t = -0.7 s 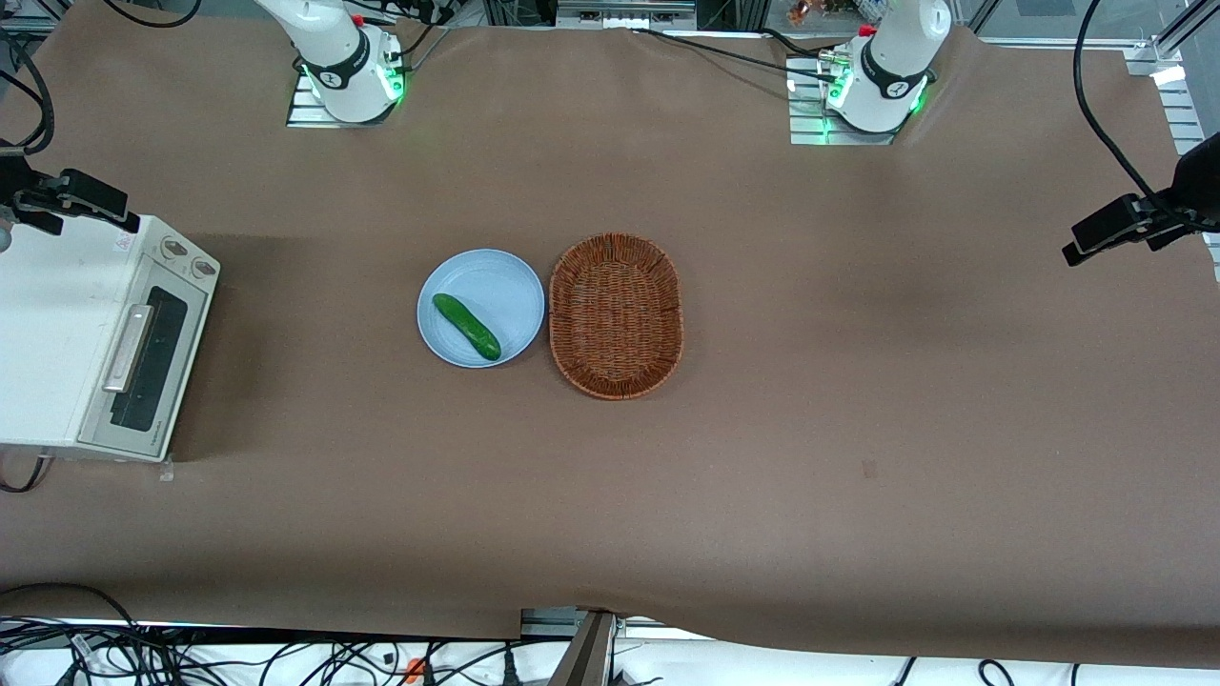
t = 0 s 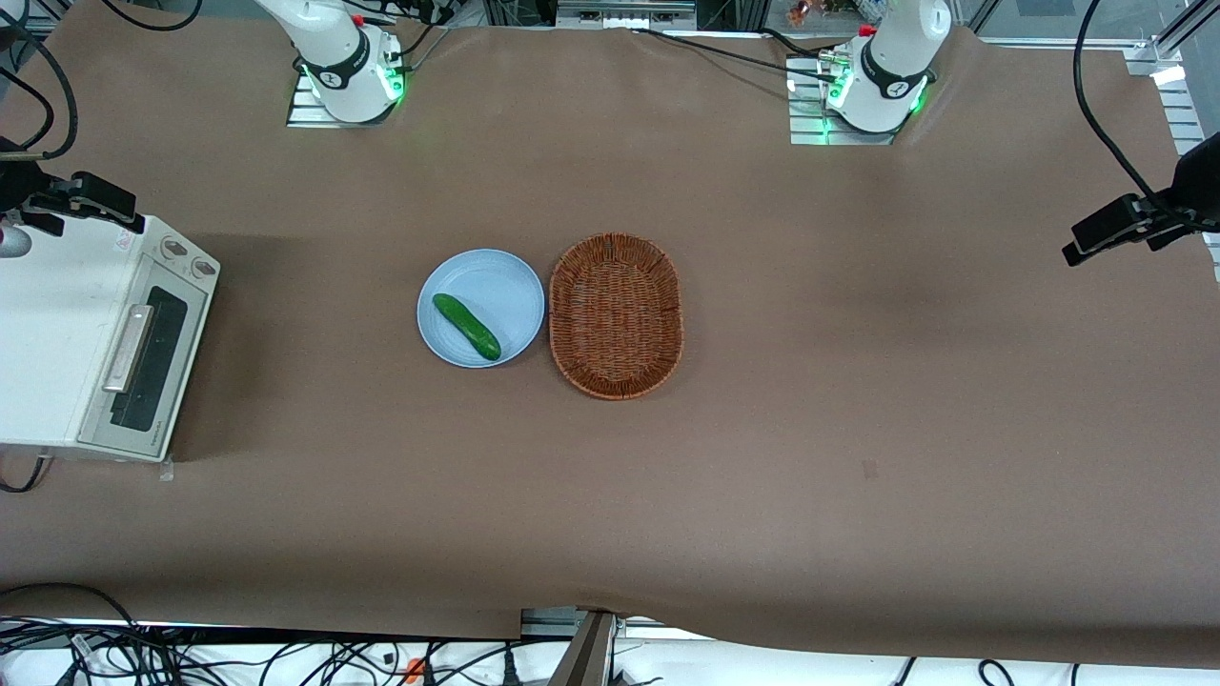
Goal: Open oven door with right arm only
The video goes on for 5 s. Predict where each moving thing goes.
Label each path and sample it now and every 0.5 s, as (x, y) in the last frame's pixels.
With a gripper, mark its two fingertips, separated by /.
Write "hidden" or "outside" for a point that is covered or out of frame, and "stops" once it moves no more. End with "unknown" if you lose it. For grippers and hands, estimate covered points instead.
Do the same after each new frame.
gripper: (65, 230)/(138, 227) (79, 230)/(150, 231) (89, 242)/(160, 243) (121, 245)/(167, 246) (137, 287)/(137, 287) (131, 343)/(131, 343) (121, 351)/(121, 351) (123, 354)/(124, 354) (118, 354)/(119, 354) (121, 355)/(122, 355) (140, 358)/(140, 358)

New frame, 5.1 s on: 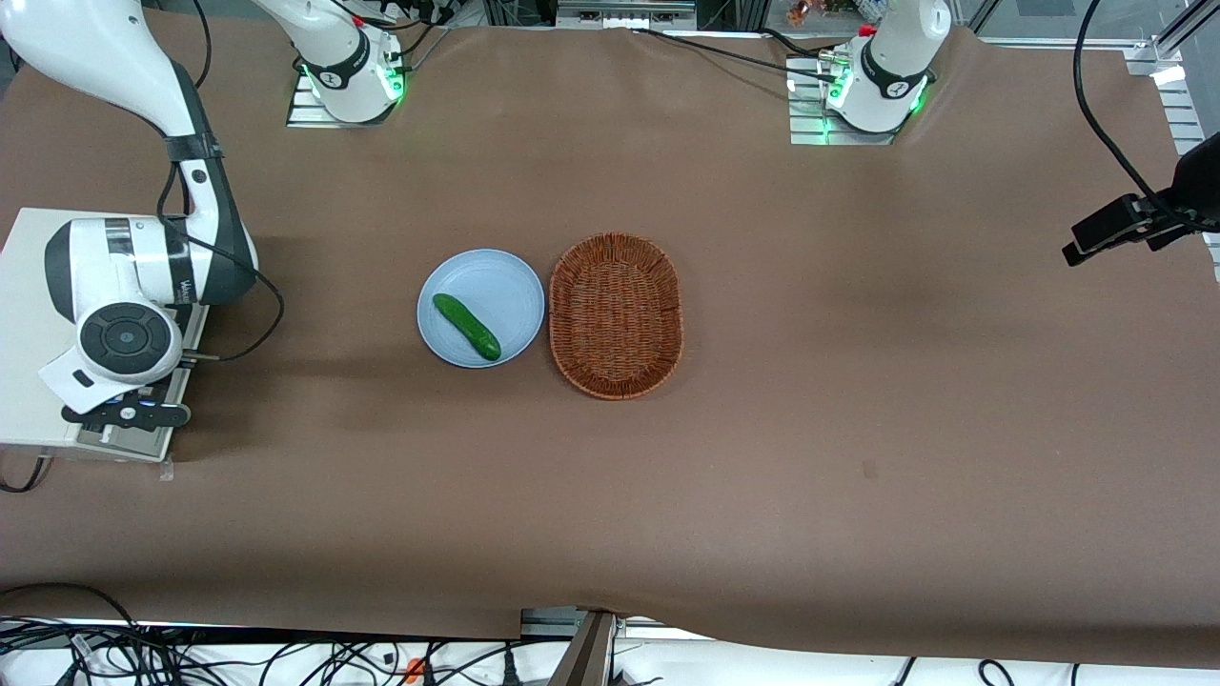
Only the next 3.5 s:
toaster oven door: (152, 362) (164, 364) (186, 366) (209, 370) (225, 374) stops
gripper: (145, 359)/(146, 359) (180, 365)/(181, 365) (222, 378)/(223, 378) (262, 395)/(263, 395) (274, 398)/(274, 398) (294, 386)/(295, 386) (266, 379)/(291, 378) (136, 284)/(207, 282)

